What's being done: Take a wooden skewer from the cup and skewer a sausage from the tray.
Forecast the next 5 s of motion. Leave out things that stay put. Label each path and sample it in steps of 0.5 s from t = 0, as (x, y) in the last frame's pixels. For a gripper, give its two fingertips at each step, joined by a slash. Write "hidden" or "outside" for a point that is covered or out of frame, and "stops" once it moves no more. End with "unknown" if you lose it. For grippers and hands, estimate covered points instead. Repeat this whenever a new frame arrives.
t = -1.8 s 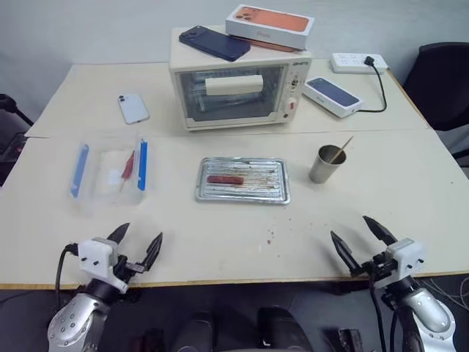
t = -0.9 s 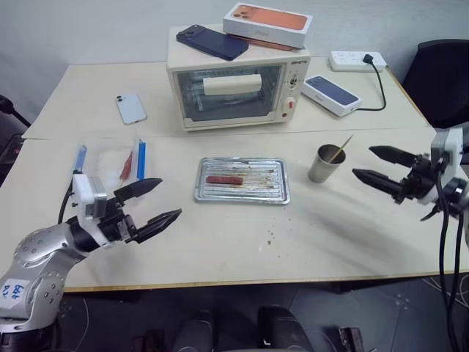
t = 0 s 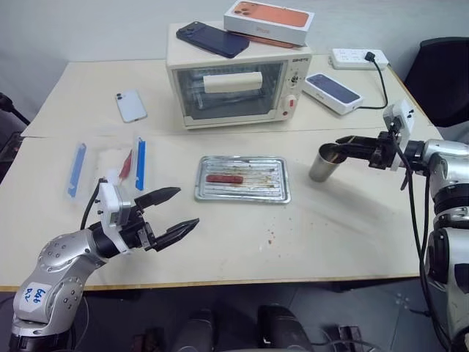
wooden skewer: (335, 155) (301, 157) (266, 159) (252, 166) (248, 166) (162, 198) (148, 201) (151, 201) (153, 201) stops
left gripper: (181, 189)/(199, 219) (208, 175)/(224, 206) (236, 161)/(248, 193) (251, 159)/(257, 178) (251, 163)/(253, 168) (163, 196)/(166, 199) (149, 199)/(152, 203) (152, 200)/(154, 204) (155, 200)/(157, 204) stops
right gripper: (331, 148)/(336, 141) (309, 140)/(312, 135) (286, 133)/(288, 129) (274, 139)/(276, 136) (272, 142)/(274, 139) (325, 229)/(330, 195) (256, 184)/(262, 152) (234, 187)/(240, 162) (212, 191)/(217, 173) (215, 184)/(217, 176) (217, 183)/(219, 176)

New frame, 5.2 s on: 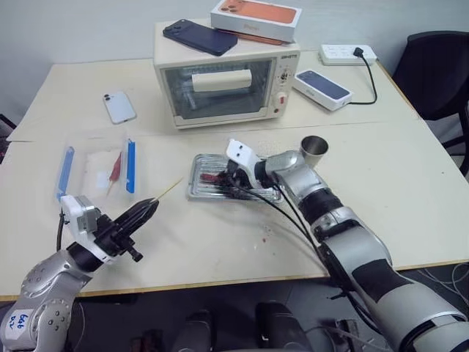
wooden skewer: (155, 199) (174, 232) (191, 225) (195, 225) (199, 227) (196, 225) (195, 224) (198, 224) (201, 224) (202, 226) (205, 226)
red sausage: (219, 180) (267, 213) (262, 220) (261, 220) stops
left gripper: (157, 198)/(159, 202) (173, 230)/(174, 236) (190, 222)/(191, 228) (194, 223)/(194, 229) (197, 224)/(197, 230) (194, 223)/(194, 229) (193, 222)/(194, 227) (196, 222)/(197, 228) (199, 222)/(200, 228) (200, 224)/(201, 230) (202, 224)/(203, 230)
right gripper: (218, 183)/(220, 176) (267, 219)/(265, 210) (262, 226)/(259, 216) (260, 226)/(258, 216) stops

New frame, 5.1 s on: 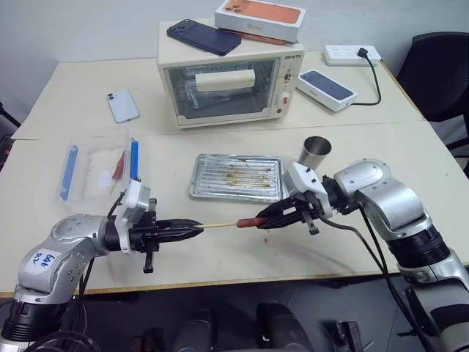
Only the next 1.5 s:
wooden skewer: (205, 226) (209, 219) (217, 213) (200, 224)
red sausage: (258, 221) (251, 214) (251, 209) (237, 219)
left gripper: (203, 224)/(204, 230) (207, 216)/(208, 221) (215, 210)/(215, 216) (198, 223)/(199, 228)
right gripper: (257, 227)/(256, 217) (250, 220)/(248, 210) (249, 215)/(248, 205) (265, 230)/(258, 202)

